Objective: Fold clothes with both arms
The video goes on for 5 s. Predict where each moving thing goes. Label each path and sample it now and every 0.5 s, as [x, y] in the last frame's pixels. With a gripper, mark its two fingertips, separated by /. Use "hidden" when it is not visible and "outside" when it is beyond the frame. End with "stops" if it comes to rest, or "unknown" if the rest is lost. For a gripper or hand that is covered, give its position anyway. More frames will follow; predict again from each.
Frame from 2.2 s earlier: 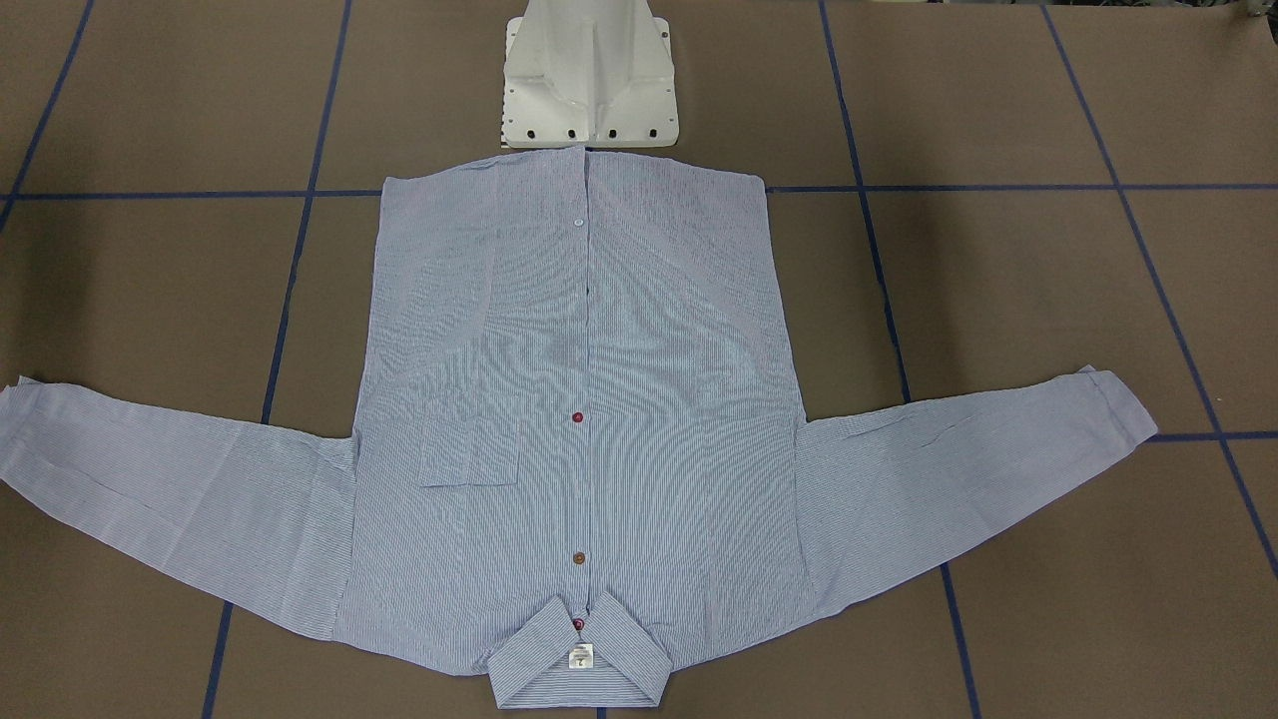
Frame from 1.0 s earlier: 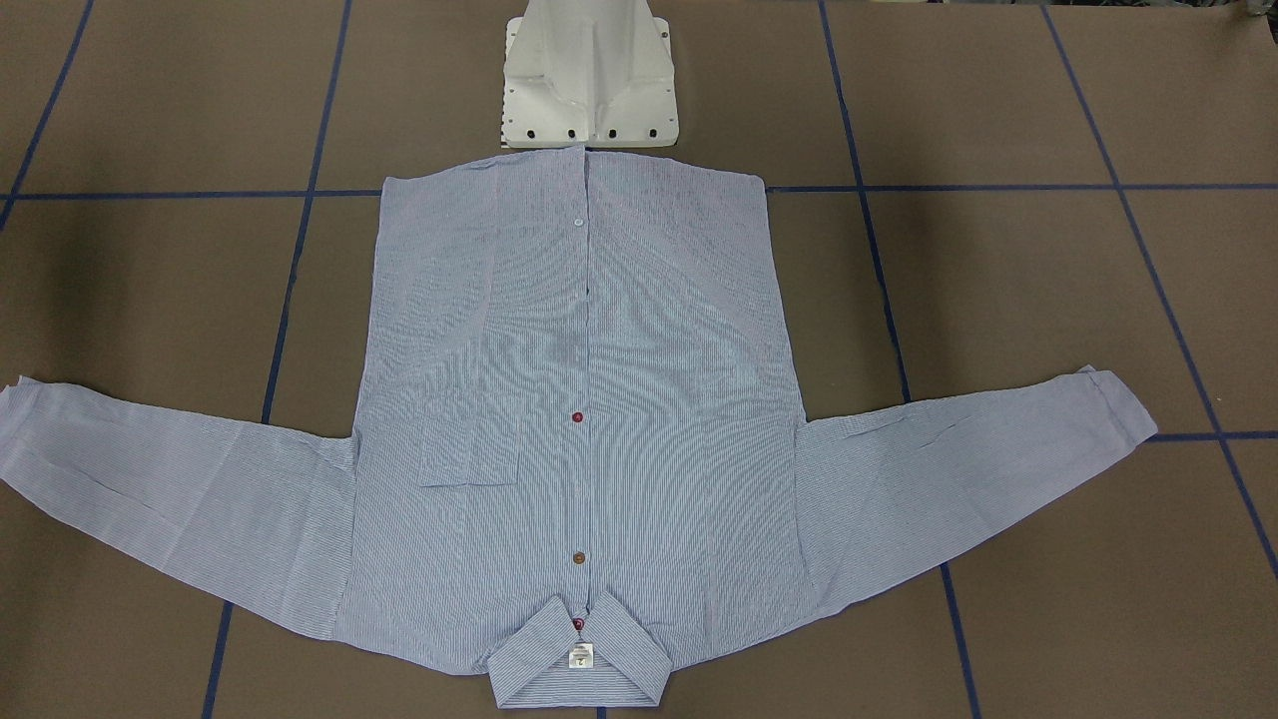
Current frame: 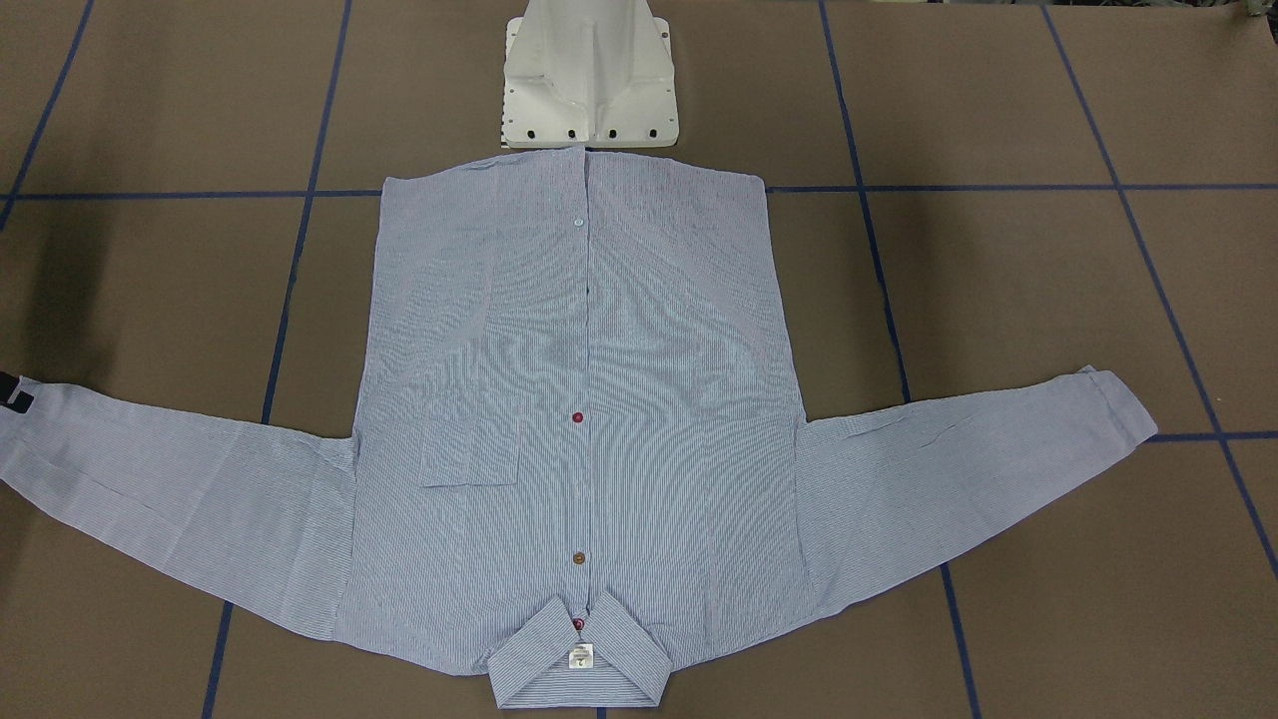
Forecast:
light blue striped shirt: [579, 435] [579, 435] [579, 435] [579, 435] [587, 435] [596, 435] [611, 435] [623, 435] stops
robot's left gripper: outside outside outside outside outside outside outside outside outside outside outside/[1224, 333]
robot's right gripper: [28, 406]/outside [42, 398]/outside [55, 398]/[0, 383] [42, 395]/[28, 391] [42, 389]/[39, 389] [157, 419]/[153, 419] [412, 435]/[407, 434] [605, 454]/[600, 453] [671, 455]/[666, 454] [716, 438]/[677, 432] [728, 417]/[652, 402]

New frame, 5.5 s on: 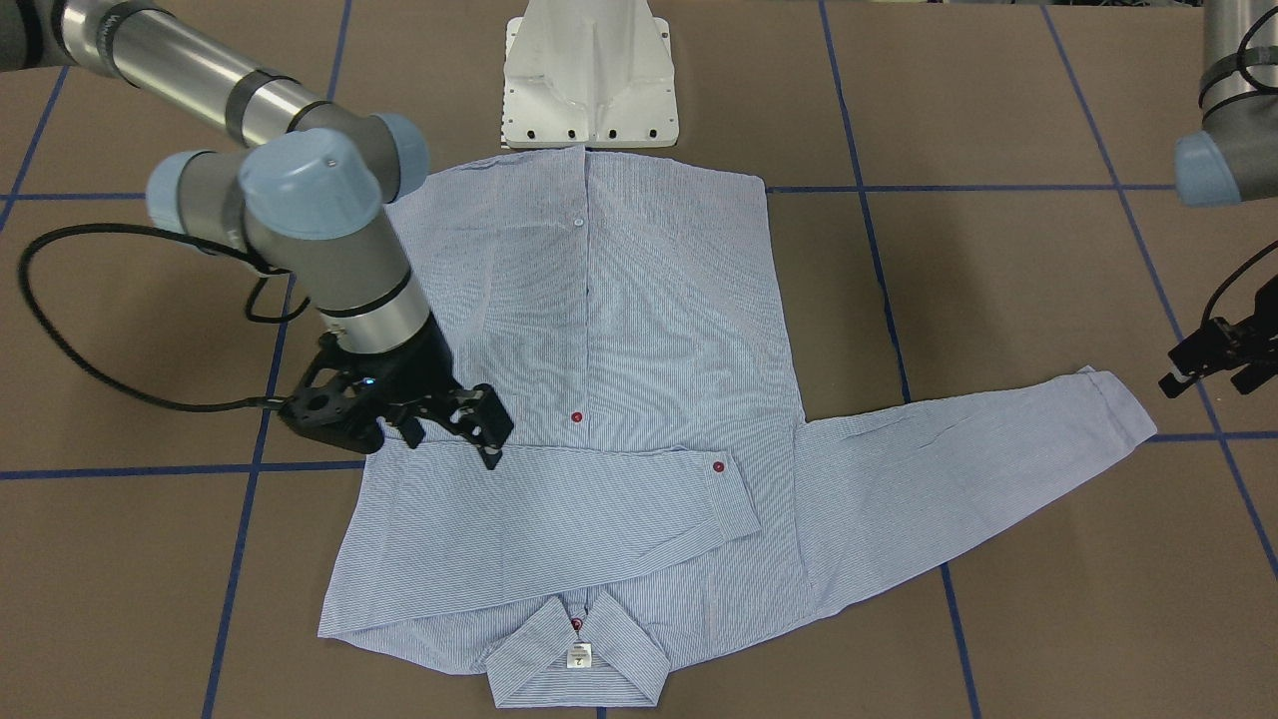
light blue striped shirt: [629, 433] [629, 433] [629, 433] [629, 433] [626, 433] [622, 433] [612, 431] [596, 427] [580, 424] stops
robot's left gripper: [1234, 387]/[1167, 388] [1187, 405]/[1133, 410] [1150, 399]/[1103, 406] [1134, 391]/[1095, 397] [1104, 389]/[1103, 389] [1051, 381]/[1051, 381] [864, 396]/[863, 396] [642, 417]/[642, 417] [498, 437]/[498, 437] [456, 429]/[455, 430] [456, 400]/[399, 420]
robot's right gripper: [503, 461]/[432, 442] [318, 457]/[247, 441] [295, 450]/[224, 434] [296, 449]/[224, 434] [298, 447]/[226, 432] [286, 452]/[214, 436] [241, 435]/[171, 418] [204, 421]/[135, 403] [187, 421]/[117, 404] [179, 422]/[108, 404] [215, 391]/[145, 377]

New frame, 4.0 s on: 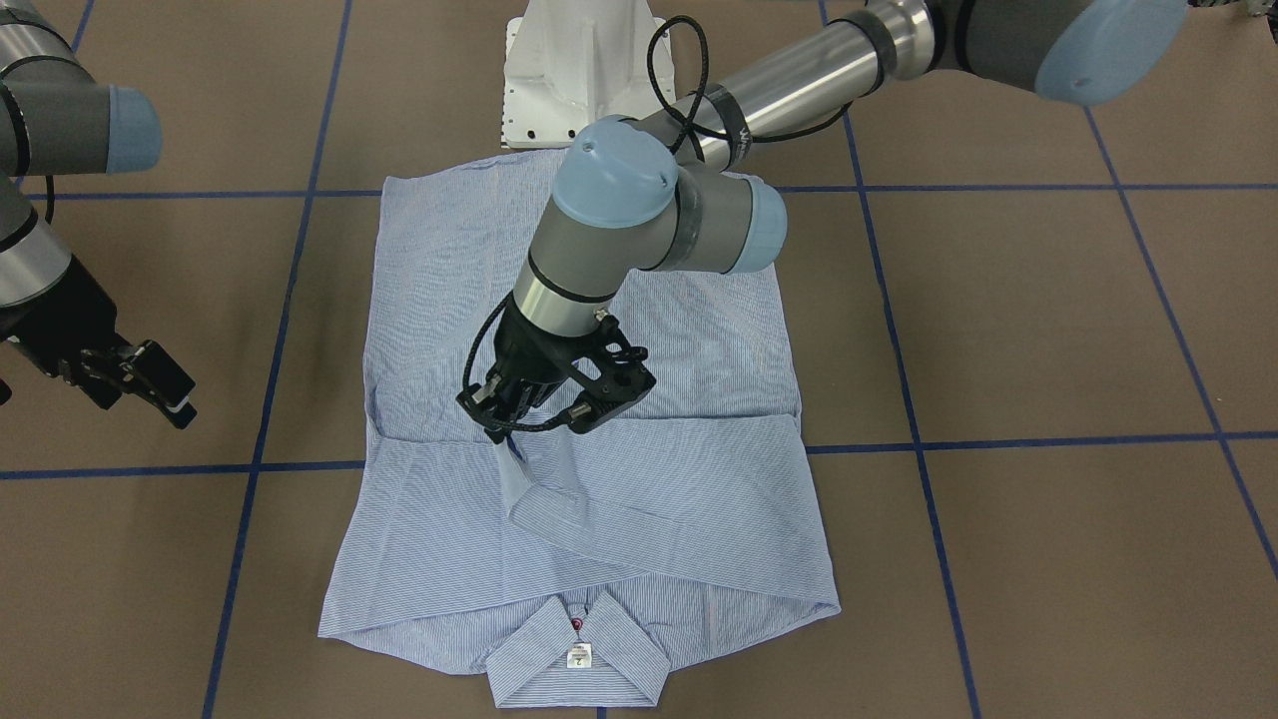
robot's left gripper: [496, 438]/[495, 438] [455, 429]/[454, 429] [457, 399]/[399, 419] [548, 377]/[495, 389] [697, 364]/[649, 367] [724, 360]/[677, 363] [728, 362]/[680, 365] [728, 362]/[681, 366] [732, 335]/[688, 340] [744, 234]/[704, 241] [760, 185]/[722, 197]
robot's right gripper: [187, 421]/[117, 404] [178, 422]/[107, 405] [223, 387]/[153, 374] [402, 298]/[345, 283] [441, 208]/[391, 190] [420, 196]/[375, 174] [416, 199]/[376, 177] [406, 199]/[385, 187] [395, 189]/[394, 189] [389, 177]/[388, 176] [388, 174]/[387, 173]

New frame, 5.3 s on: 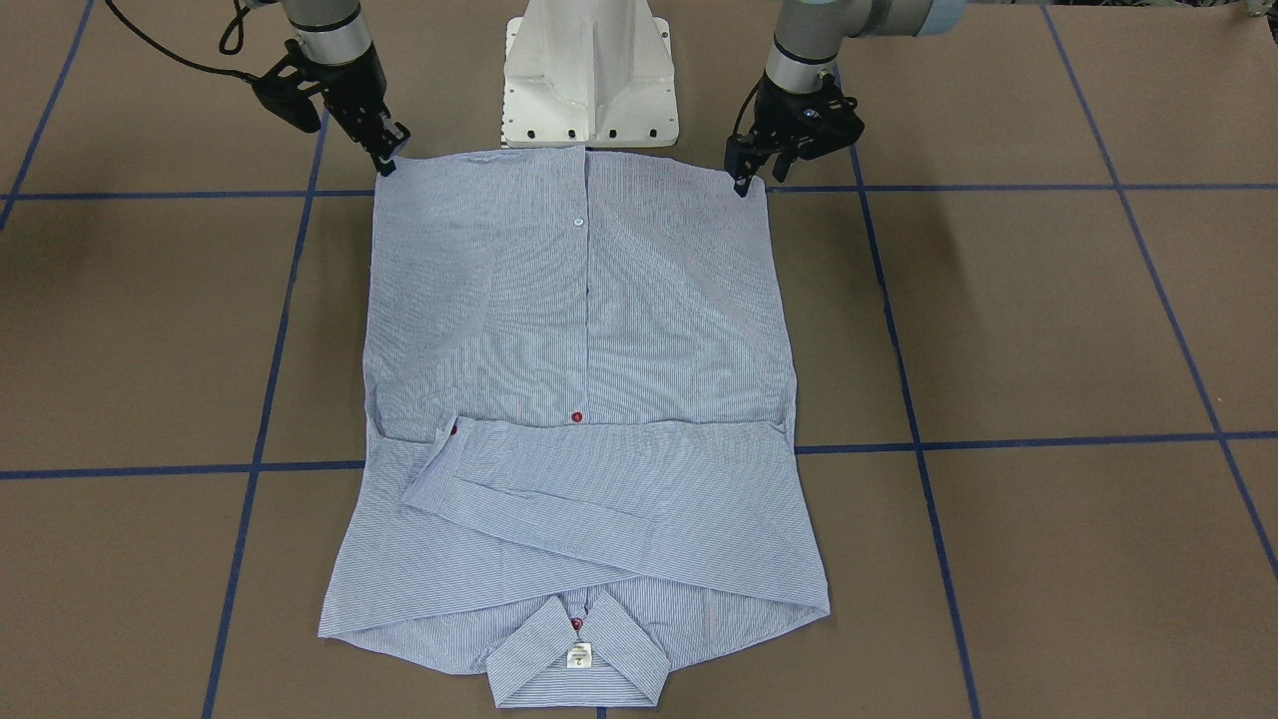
light blue striped shirt: [579, 423] [579, 423] [579, 423] [579, 423] [579, 424] [578, 425] [577, 425] [578, 452] [580, 490] [581, 526] [581, 528]
robot's left gripper: [773, 182]/[738, 195] [772, 177]/[741, 189] [767, 175]/[740, 186] [764, 179]/[749, 186] [746, 177]/[746, 177] [733, 158]/[733, 158] [745, 217]/[745, 217] [813, 329]/[813, 329] [848, 466]/[848, 466] [849, 572]/[849, 572] [849, 631]/[848, 632]
robot's right gripper: [389, 174]/[388, 173] [389, 174]/[388, 173] [389, 174]/[388, 173] [390, 174]/[389, 173] [391, 174]/[390, 173] [398, 177]/[397, 177] [405, 221]/[404, 220] [346, 307]/[345, 307] [288, 403]/[287, 403] [315, 509]/[314, 509] [335, 580]/[331, 577]

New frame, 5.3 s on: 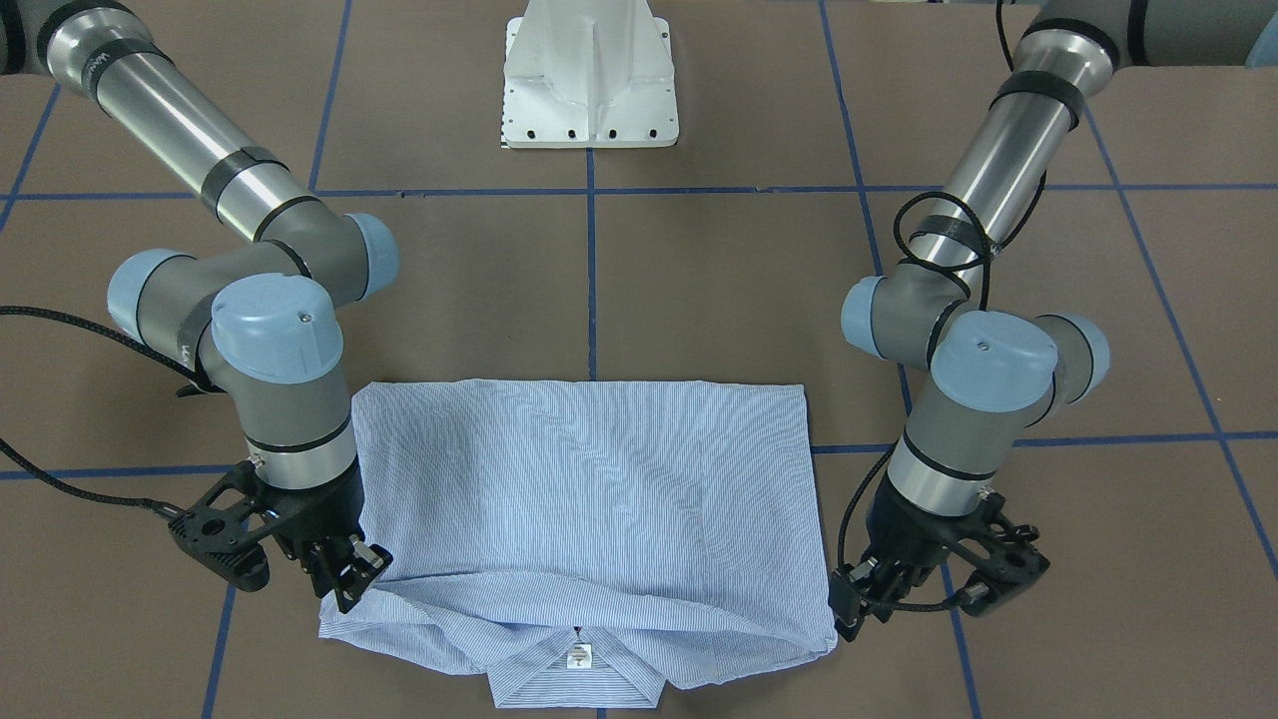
light blue striped shirt: [581, 529] [581, 529] [581, 529] [581, 529] [581, 529] [579, 500] [576, 458] [574, 415] [566, 375] [557, 334] [548, 294]
robot's left gripper: [875, 617]/[843, 635] [900, 595]/[868, 609] [911, 588]/[879, 601] [913, 581]/[880, 593] [910, 579]/[877, 591] [909, 579]/[876, 591] [908, 579]/[875, 591] [899, 552]/[866, 563] [895, 411]/[865, 414] [828, 322]/[800, 330] [766, 300]/[737, 310]
robot's right gripper: [348, 602]/[330, 591] [402, 479]/[346, 453] [423, 408]/[370, 383] [405, 413]/[361, 381] [393, 420]/[353, 386] [381, 413]/[362, 394] [391, 386]/[391, 386] [467, 226]/[467, 225] [494, 105]/[493, 104] [487, 83]/[461, 67] [478, 105]/[430, 74]

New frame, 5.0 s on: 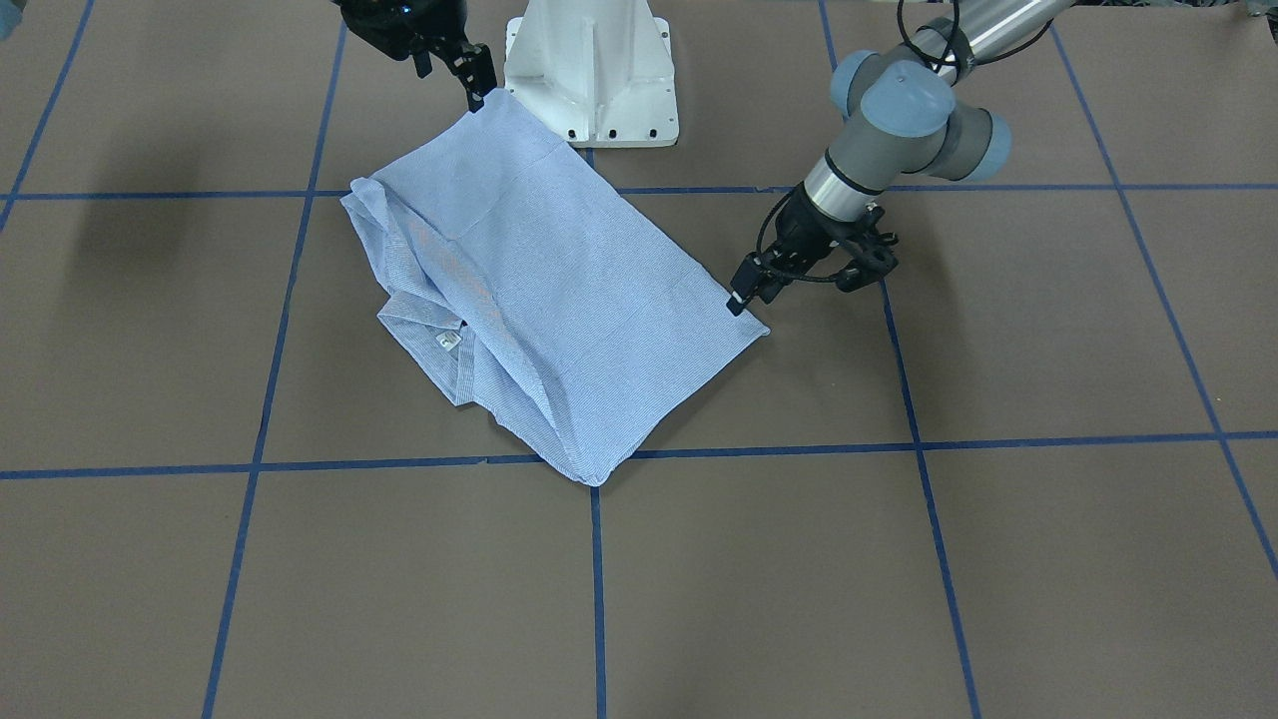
light blue striped shirt: [547, 292] [560, 311] [574, 331] [586, 351] [594, 376] [599, 391] stops
robot's left gripper: [763, 301]/[734, 311] [743, 316]/[717, 326] [738, 339]/[737, 339] [749, 466]/[749, 466] [753, 552]/[733, 557] [843, 471]/[806, 474] [877, 436]/[842, 437] stops
robot's right gripper: [476, 109]/[428, 77] [456, 148]/[411, 113] [452, 155]/[407, 120] [447, 169]/[404, 133] [463, 185]/[421, 150] [530, 216]/[480, 188] [544, 225]/[482, 211] [555, 227]/[492, 219] [499, 218]/[435, 211] [447, 199]/[379, 191] [501, 227]/[433, 220]

